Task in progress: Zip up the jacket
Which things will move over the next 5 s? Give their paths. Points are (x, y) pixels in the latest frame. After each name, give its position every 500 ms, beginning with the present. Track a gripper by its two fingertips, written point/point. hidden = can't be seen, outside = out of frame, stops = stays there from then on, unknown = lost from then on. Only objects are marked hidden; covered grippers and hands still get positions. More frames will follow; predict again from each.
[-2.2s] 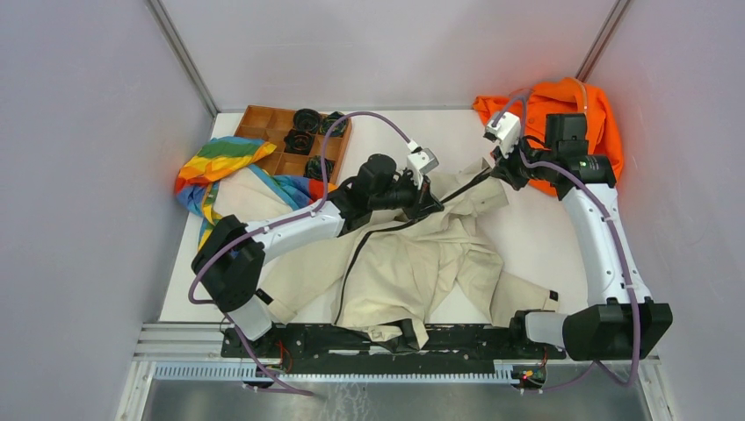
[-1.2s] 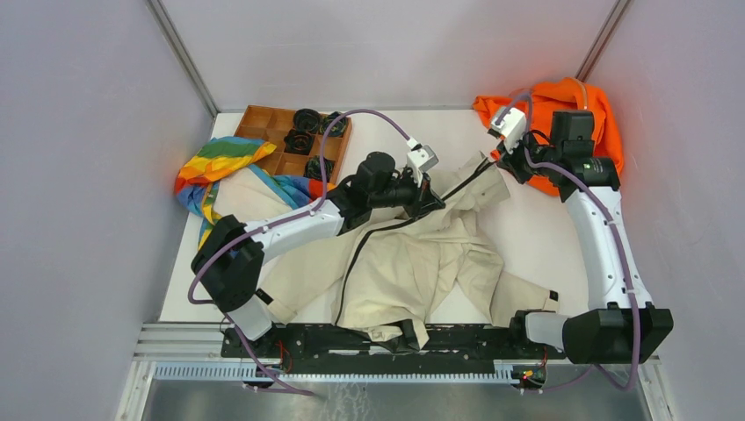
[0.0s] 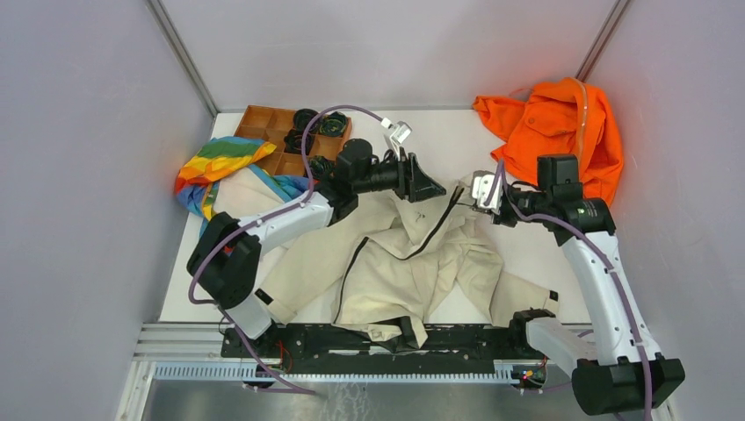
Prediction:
robot's left gripper: (437, 185)/(446, 191) (454, 187)/(464, 191) (457, 196)/(462, 198) (464, 198)/(464, 198) (466, 197)/(466, 197) (465, 199)/(465, 199) (463, 203)/(463, 203) (462, 190)/(462, 190) (408, 162)/(425, 169) (426, 232)/(434, 245) (445, 225)/(445, 225)
robot's right gripper: (473, 206)/(473, 206) (469, 205)/(469, 205) (469, 205)/(469, 205) (466, 214)/(467, 206) (464, 210)/(465, 202) (456, 214)/(456, 214) (444, 237)/(444, 237) (441, 233)/(441, 233) (444, 239)/(444, 239) (448, 223)/(448, 223) (462, 200)/(462, 200)

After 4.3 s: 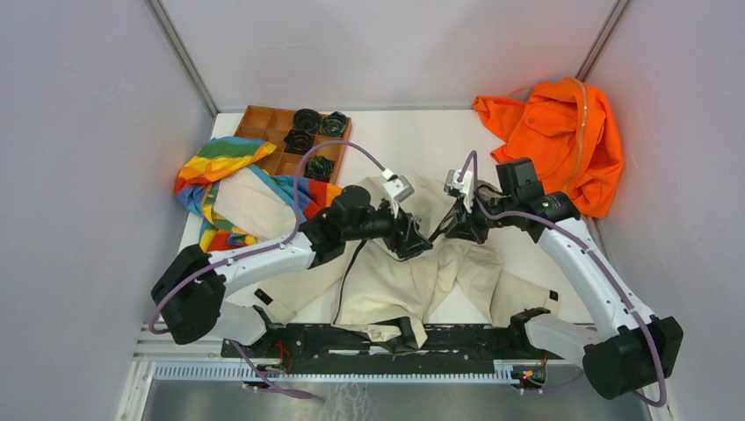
robot's left gripper: (419, 225)/(431, 242) (437, 234)/(437, 234) (448, 214)/(448, 214) (444, 210)/(444, 210) (447, 209)/(447, 209) (438, 230)/(438, 230) (411, 199)/(424, 204) (439, 186)/(449, 188) (455, 194)/(462, 195) (456, 197)/(456, 197) (453, 208)/(453, 208)
robot's right gripper: (446, 233)/(446, 233) (452, 218)/(452, 218) (480, 184)/(480, 184) (496, 172)/(496, 172) (503, 170)/(503, 170) (466, 190)/(466, 190) (464, 201)/(464, 201) (460, 206)/(460, 206) (460, 206)/(460, 206) (448, 219)/(448, 219) (434, 244)/(434, 244)

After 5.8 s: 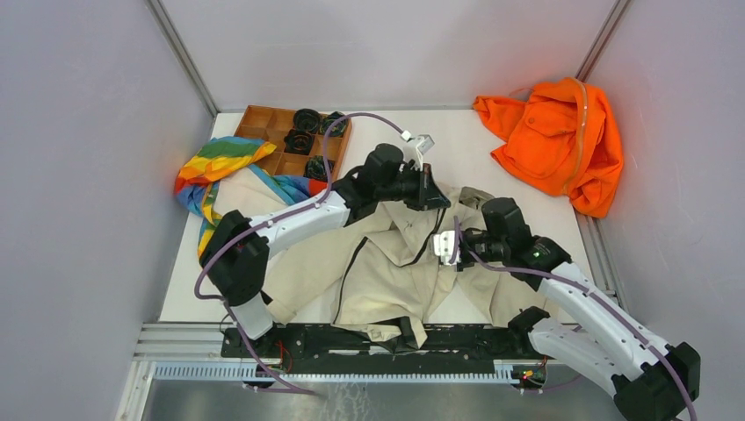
robot's left gripper: (448, 199)/(448, 199) (436, 191)/(436, 191) (406, 173)/(415, 176) (382, 205)/(397, 210) (417, 216)/(432, 222) (438, 226)/(438, 226) (432, 224)/(432, 224) (432, 224)/(432, 224) (430, 225)/(430, 225) (429, 218)/(429, 218) (430, 218)/(430, 218)
robot's right gripper: (429, 253)/(429, 253) (428, 254)/(428, 254) (431, 269)/(431, 269) (437, 254)/(437, 254) (440, 250)/(440, 250) (441, 249)/(441, 249) (451, 243)/(458, 214) (450, 230)/(451, 208) (450, 231)/(450, 231) (462, 280)/(457, 271) (460, 278)/(454, 265)

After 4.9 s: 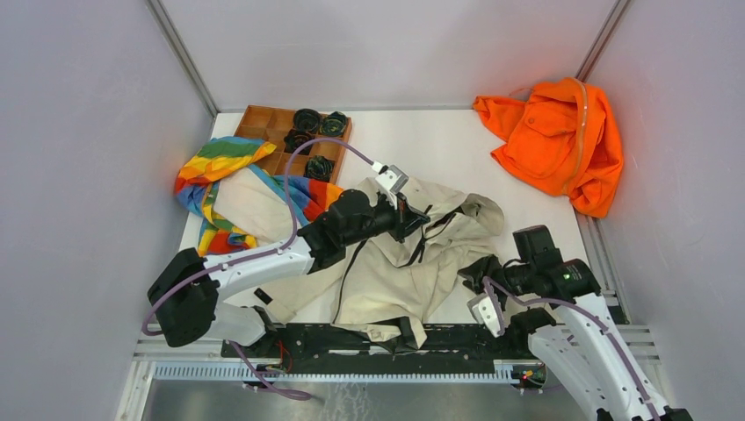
robot's left gripper: (430, 217)/(430, 217) (438, 216)/(438, 216) (431, 191)/(431, 191) (433, 185)/(433, 185) (437, 182)/(437, 182) stops
robot's right gripper: (462, 283)/(457, 273) (442, 262)/(441, 244) (429, 250)/(436, 237) (425, 238)/(430, 229) (426, 230)/(430, 225) (425, 227)/(426, 225) (425, 225)/(428, 220) (427, 226)/(430, 220) (429, 225)/(434, 218) (426, 223)/(428, 221) (426, 223)/(427, 221)

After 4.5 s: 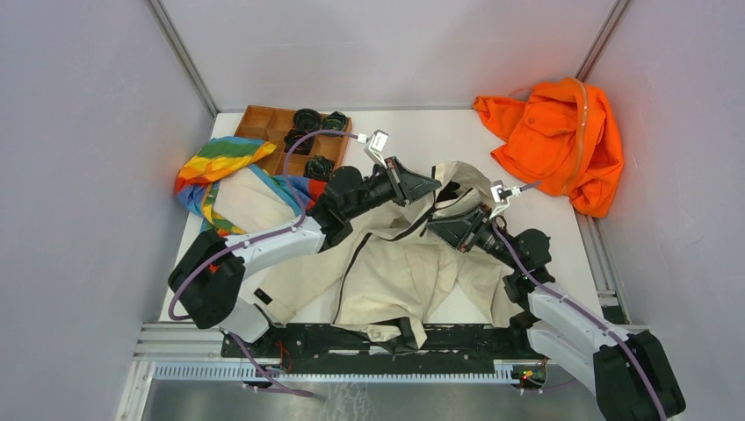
robot's left gripper: (440, 182)/(440, 182) (441, 183)/(441, 183) (443, 184)/(443, 184) (447, 184)/(447, 184) (449, 184)/(449, 184) (424, 191)/(436, 196) (425, 228)/(432, 237) (431, 236)/(431, 236) (436, 235)/(436, 235) (433, 227)/(433, 227) (421, 248)/(421, 248)
robot's right gripper: (426, 223)/(427, 221) (426, 223)/(427, 221) (426, 221)/(427, 218) (426, 217)/(429, 215) (428, 216)/(428, 216) (435, 217)/(435, 217) (435, 216)/(435, 216) (435, 216)/(435, 216) (437, 211)/(437, 211) (456, 165)/(456, 165) (482, 121)/(482, 121)

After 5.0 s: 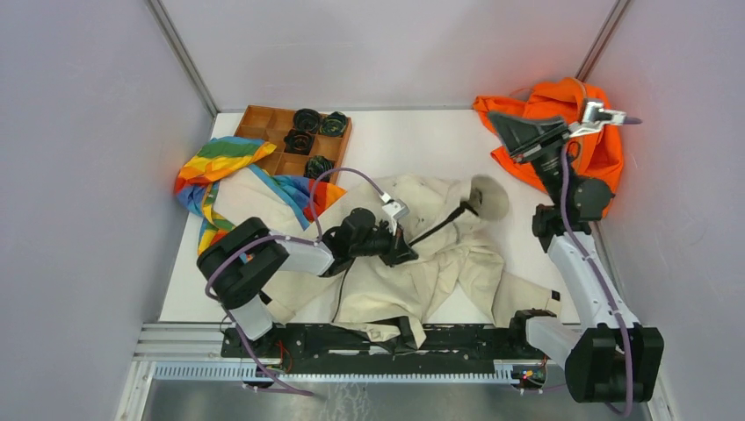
robot's left gripper: (418, 254)/(418, 254) (417, 259)/(417, 259) (424, 252)/(424, 252) (425, 250)/(425, 250) (428, 250)/(428, 250) (429, 251)/(429, 251) (432, 252)/(432, 252) (435, 255)/(435, 255) stops
robot's right gripper: (489, 111)/(489, 111) (471, 167)/(473, 161) (454, 219)/(463, 209) (452, 222)/(457, 223) (451, 214)/(452, 215) stops

